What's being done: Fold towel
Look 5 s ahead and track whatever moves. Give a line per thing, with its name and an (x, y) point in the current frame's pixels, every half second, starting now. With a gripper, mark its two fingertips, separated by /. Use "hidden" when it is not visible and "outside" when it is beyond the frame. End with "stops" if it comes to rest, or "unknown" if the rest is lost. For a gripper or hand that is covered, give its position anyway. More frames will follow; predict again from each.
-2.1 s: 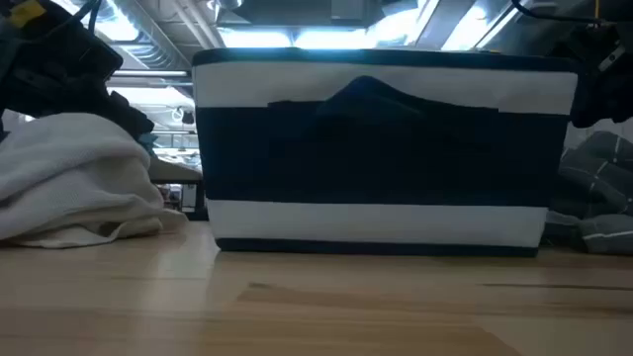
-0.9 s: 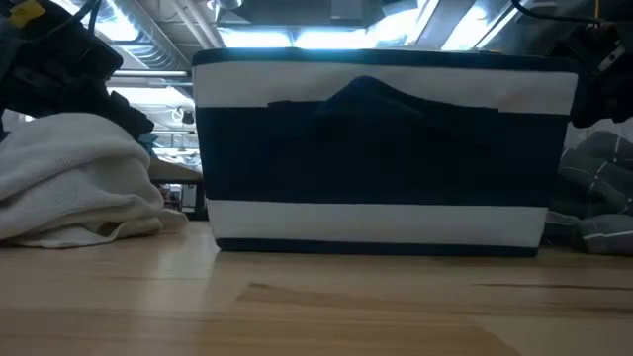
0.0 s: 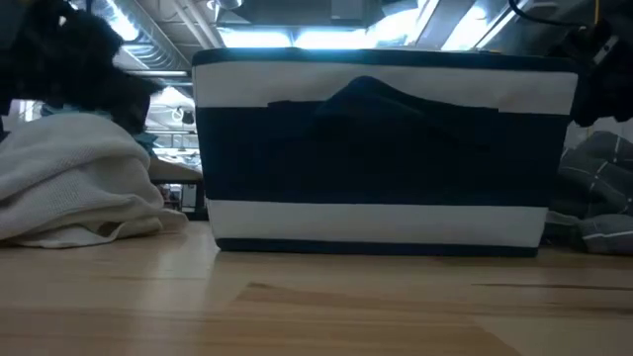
robot's left gripper: (162, 81)/(162, 81) (162, 9)/(162, 9) outside outside outside outside outside (89, 43)/(86, 27) (54, 78)/(59, 63) (21, 38)/(27, 20) outside
robot's right gripper: (489, 106)/(487, 112) (489, 106)/(487, 112) (488, 106)/(486, 112) (486, 93)/(483, 100) (486, 95)/(484, 101) (485, 86)/(483, 93) (485, 87)/(483, 93) (485, 86)/(483, 92) (486, 85)/(483, 92) (490, 82)/(487, 89) (491, 81)/(489, 89)

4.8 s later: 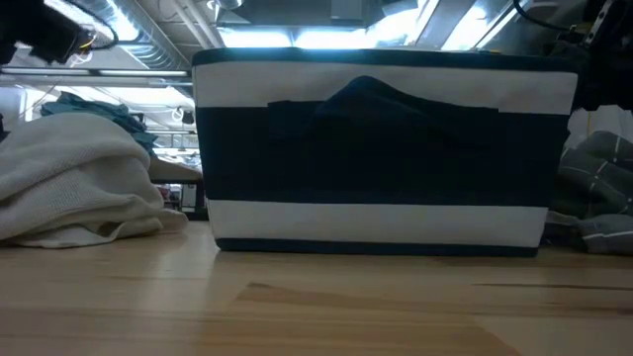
cream towel: (77, 184) (77, 184) (77, 184) (77, 184) (77, 184) (80, 186) (91, 189) (96, 182) (104, 163) (112, 145) (125, 139)
robot's left gripper: outside outside outside outside outside outside (8, 176)/(26, 173) (22, 174)/(27, 173) (108, 97)/(108, 97) outside outside
robot's right gripper: (490, 82)/(487, 89) (494, 81)/(491, 88) (502, 76)/(498, 84) (503, 75)/(499, 83) (503, 75)/(499, 83) (503, 75)/(499, 83) (503, 75)/(499, 83) (503, 75)/(499, 83) (503, 72)/(498, 79) (499, 44)/(494, 51) (497, 6)/(492, 13)

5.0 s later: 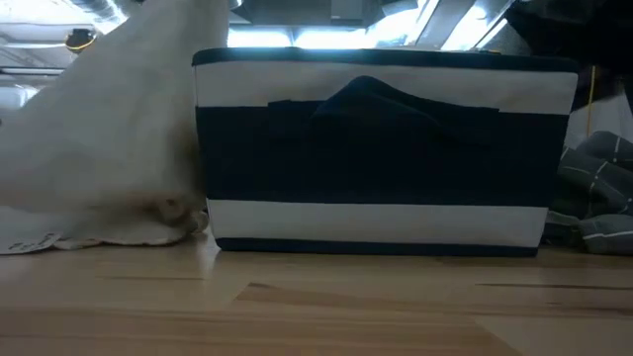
cream towel: (125, 139) (139, 138) (136, 148) (139, 144) (132, 140) (134, 140) (146, 138) (154, 136) stops
robot's right gripper: (497, 6)/(492, 13) outside outside outside outside/(244, 5) outside outside outside (251, 18)/outside (251, 40)/(256, 13) (262, 35)/(268, 9)

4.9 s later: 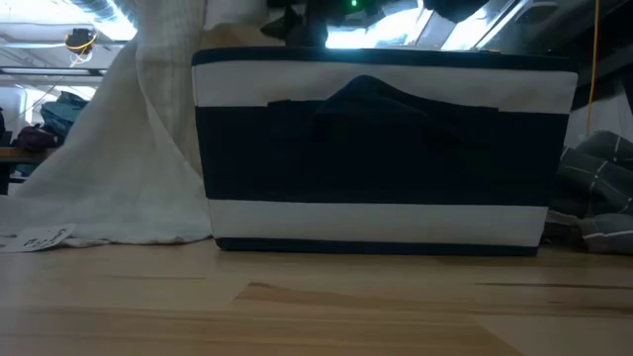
cream towel: (154, 136) (158, 135) (161, 134) (166, 133) (170, 134) (172, 135) (174, 136) (173, 136) (170, 135) stops
robot's right gripper: (261, 30)/(267, 4) (259, 21)/outside (281, 1)/outside (302, 2)/outside outside outside outside outside outside outside outside

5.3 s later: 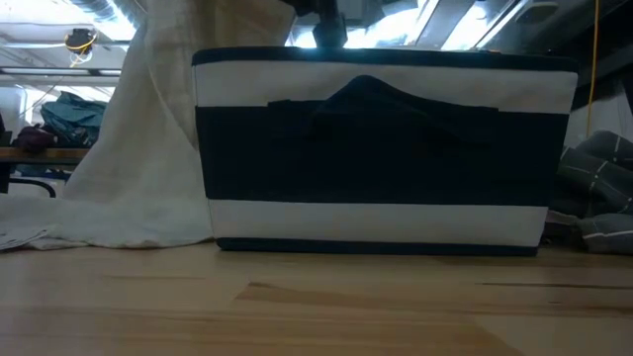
cream towel: (166, 133) (166, 133) (164, 133) (162, 137) (150, 140) (164, 140) stops
robot's left gripper: outside outside outside outside outside outside outside (159, 41)/(152, 31) (161, 105)/(159, 100) (161, 118)/(160, 113) (188, 92)/(190, 87)

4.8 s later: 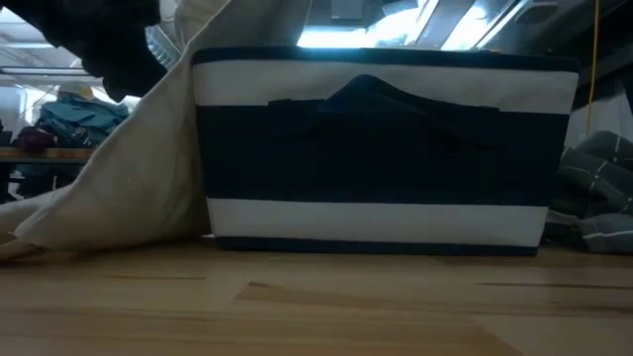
robot's left gripper: (183, 99)/(183, 93) (194, 82)/(195, 76) (198, 85)/(204, 80) (184, 62)/(190, 57) (174, 45)/(175, 44) (176, 58)/(180, 50) (188, 79)/(199, 67) (197, 92)/(214, 78) (190, 71)/(208, 58) (184, 60)/(198, 50) (187, 56)/(195, 47)

